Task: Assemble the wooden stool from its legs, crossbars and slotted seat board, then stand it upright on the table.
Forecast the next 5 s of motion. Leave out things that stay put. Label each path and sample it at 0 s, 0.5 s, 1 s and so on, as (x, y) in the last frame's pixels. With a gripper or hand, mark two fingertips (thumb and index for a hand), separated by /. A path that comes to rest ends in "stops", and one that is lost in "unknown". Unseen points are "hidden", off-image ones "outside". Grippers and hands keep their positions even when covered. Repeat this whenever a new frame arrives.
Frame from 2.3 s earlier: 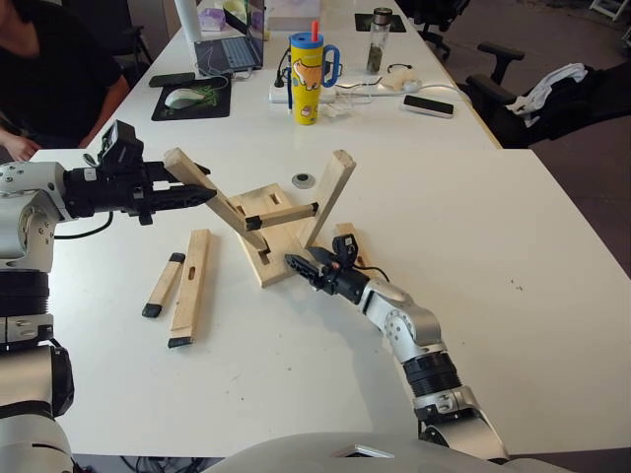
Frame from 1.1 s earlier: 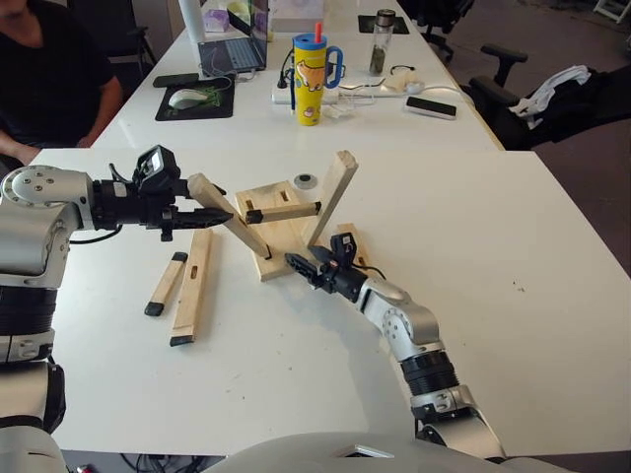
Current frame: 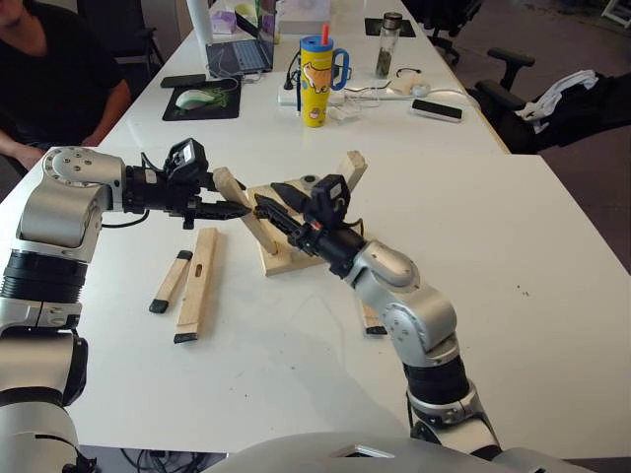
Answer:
wooden stool seat with two legs and crossbar: (288, 217) (291, 216) (293, 217) (294, 221) (295, 226) (296, 229) stops
left gripper: (246, 187)/(251, 210) (249, 187)/(255, 210) (252, 189)/(258, 212) (252, 191)/(256, 214) (251, 193)/(255, 216) (250, 194)/(253, 218) outside outside outside (204, 102)/(214, 108) (190, 174)/(200, 174)
right gripper: (254, 195)/(271, 183) (269, 162)/(275, 160) (260, 201)/(267, 198) (275, 227)/(282, 224) (291, 253)/(297, 250) (300, 269)/(306, 265) (300, 269)/(306, 265) (298, 268)/(304, 265) (295, 268)/(301, 264) (292, 267)/(298, 263) (296, 257)/(302, 253)
hand on the left: (48, 152)/(40, 168) (48, 151)/(41, 166) (52, 152)/(45, 164) outside outside outside outside outside outside (17, 178)/(10, 188) (18, 173)/(10, 184)

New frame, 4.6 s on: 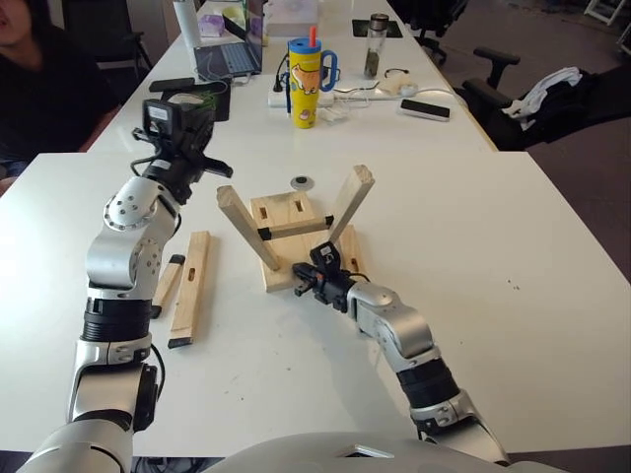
wooden stool seat with two legs and crossbar: (292, 232) (293, 231) (291, 226) (290, 225) (291, 225) (290, 224) (287, 221) (282, 218) (276, 215) (271, 216) (234, 244)
left gripper: (204, 102)/(214, 108) (187, 192)/(196, 191) (201, 219)/(209, 217) (207, 225)/(215, 223) (212, 221)/(220, 219) (203, 196)/(211, 194) (167, 179)/(175, 176) (166, 177)/(174, 174) (174, 179)/(182, 177) (151, 118)/(158, 121) (129, 63)/(136, 66)
right gripper: (292, 267)/(298, 263) (298, 254)/(303, 250) (281, 238)/(287, 234) (309, 246)/(314, 243) (359, 230)/(364, 226) (372, 180)/(378, 177) (401, 177)/(407, 175) (387, 178)/(392, 176) (361, 181)/(366, 178) (311, 171)/(315, 169) (254, 227)/(258, 223)
hand on the left: (17, 178)/(10, 188) (18, 172)/(10, 183) (23, 167)/(13, 179) (24, 165)/(15, 178) (24, 166)/(15, 178) (25, 166)/(16, 178) (24, 166)/(15, 178) (23, 166)/(14, 178) (23, 166)/(14, 178) (24, 166)/(15, 177) outside

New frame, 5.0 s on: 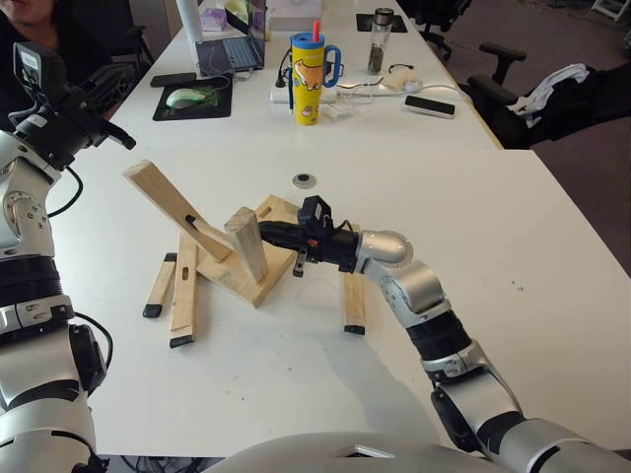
wooden stool seat with two legs and crossbar: (234, 244) (235, 264) (237, 264) (236, 265) (236, 264) (267, 248) (299, 233) (308, 233) stops
slotted wooden leg with black tip: (352, 278) (352, 278) (352, 278) (352, 278) (352, 278) (366, 281) (380, 285) stops
left gripper: (129, 63)/(136, 66) (139, 66)/(145, 70) (123, 222)/(127, 226) (170, 256)/(207, 330) (217, 341)/(229, 351) (240, 302)/(249, 309) (262, 262)/(270, 268) (222, 208)/(233, 212) (163, 213)/(187, 214) (135, 250)/(165, 251) (137, 281)/(165, 285)
right gripper: (254, 227)/(258, 223) (222, 246)/(227, 242) (317, 256)/(322, 252) (313, 257)/(317, 253) (310, 266)/(314, 262) (300, 276)/(305, 272) (291, 286)/(295, 281) (338, 229)/(343, 226) (386, 210)/(392, 209) (407, 218)/(417, 218) (409, 227)/(425, 229)
hand on the left: outside outside (28, 163)/(18, 176) (24, 166)/(15, 178) (24, 166)/(15, 178) (26, 165)/(17, 178) (29, 165)/(19, 177) (24, 165)/(15, 178) (25, 164)/(16, 177) (57, 134)/(54, 146) (107, 84)/(115, 95)

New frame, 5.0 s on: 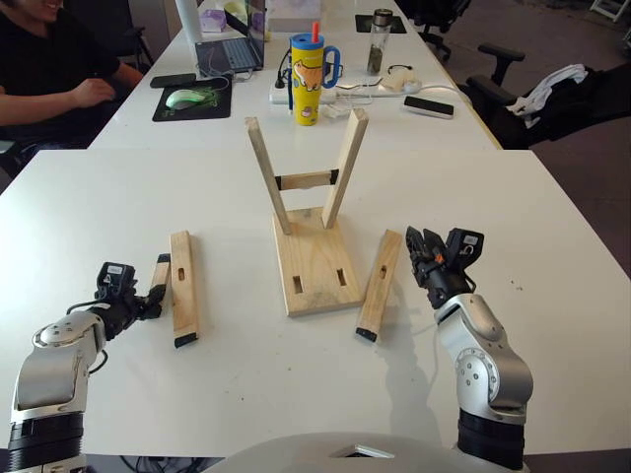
short wooden crossbar with black ends: (159, 285) (158, 268) (156, 205) (206, 118) (284, 94) (325, 155) (339, 176) (369, 219) (370, 277) (364, 299) (405, 245)
slotted wooden leg with black tip: (380, 285) (380, 285) (380, 285) (380, 285) (380, 285) (380, 285) (380, 285) (380, 285) (380, 285) (381, 284) (397, 282)
left gripper: (137, 281)/(165, 285) (146, 267)/(170, 271) (145, 209)/(166, 210) (192, 124)/(215, 131) (270, 97)/(293, 112) (315, 151)/(334, 168) (302, 151)/(326, 166) (265, 138)/(300, 155) (246, 143)/(285, 160) (251, 144)/(290, 162) (256, 147)/(294, 165)
right gripper: (409, 227)/(425, 229) (415, 213)/(430, 215) (424, 201)/(440, 202) (400, 145)/(412, 144) (362, 99)/(371, 94) (347, 112)/(359, 102) (360, 139)/(371, 131) (389, 187)/(399, 181) (378, 239)/(385, 232) (361, 263)/(367, 255) (409, 214)/(418, 207)
hand on the left: (107, 84)/(115, 95) (184, 75)/(193, 78) (181, 73)/(189, 77) (176, 69)/(183, 76) (173, 67)/(179, 75) (172, 67)/(179, 74) (174, 67)/(181, 74) (174, 69)/(181, 75) (175, 70)/(182, 77) stops

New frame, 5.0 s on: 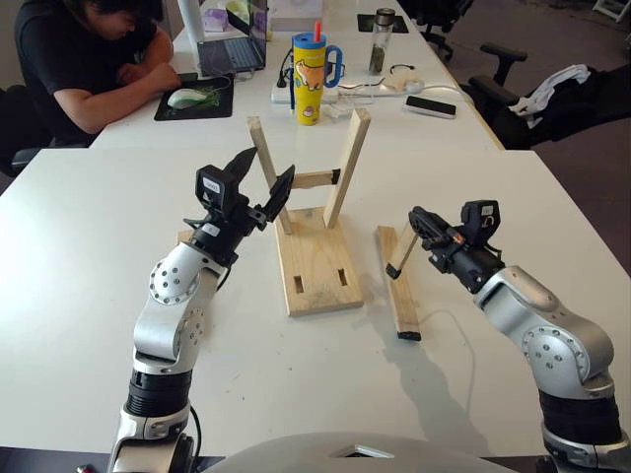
short wooden crossbar with black ends: (405, 245) (415, 243) (420, 248) (415, 253) (407, 255) (404, 253) (402, 251) stops
left gripper: (256, 147)/(294, 165) (270, 146)/(306, 166) (280, 148)/(315, 168) (283, 150)/(316, 171) (280, 153)/(314, 174) (278, 153)/(312, 174) (276, 153)/(310, 172) (273, 148)/(308, 166) (269, 148)/(303, 166) stops
right gripper: (409, 214)/(418, 207) (432, 212)/(441, 208) (442, 218)/(452, 214) (431, 223)/(441, 219) (411, 224)/(420, 219) (406, 225)/(415, 220) (405, 227)/(413, 222) (406, 219)/(417, 215) (412, 179)/(434, 176) (420, 123)/(430, 120) (417, 114)/(423, 110)
hand on the left: (175, 72)/(181, 81) (172, 72)/(179, 81) (172, 72)/(178, 81) (172, 72)/(178, 81) (172, 72)/(178, 81) (172, 72)/(179, 81) (174, 73)/(180, 82) (172, 73)/(179, 82) (168, 72)/(175, 81) (161, 71)/(168, 80) (161, 71)/(168, 80)

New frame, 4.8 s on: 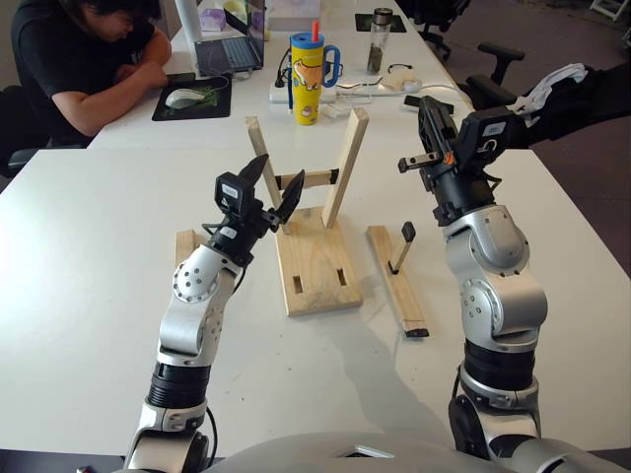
short wooden crossbar with black ends: (401, 248) (401, 248) (401, 248) (401, 248) (401, 248) (401, 248) (414, 235) (444, 154) (446, 96) (415, 130) (410, 153)
slotted wooden leg with black tip: (397, 281) (397, 281) (397, 281) (397, 281) (397, 281) (396, 280) (404, 265) (403, 180) (376, 122) (348, 165) (347, 196)
left gripper: (268, 154)/(304, 169) (265, 150)/(301, 165) (261, 147)/(299, 161) (220, 148)/(278, 160) (220, 156)/(279, 167) (222, 156)/(281, 168) (228, 155)/(284, 167) (258, 150)/(303, 160) (293, 144)/(323, 149) (312, 136)/(328, 135) (318, 138)/(329, 138)
right gripper: (421, 100)/(428, 96) (410, 135)/(417, 131) (400, 129)/(406, 127) (373, 253)/(380, 248) (387, 272)/(406, 265) (388, 288)/(411, 278) (397, 277)/(419, 270) (395, 203)/(419, 200) (372, 157)/(397, 153) (356, 202)/(376, 191) (362, 231)/(379, 215)

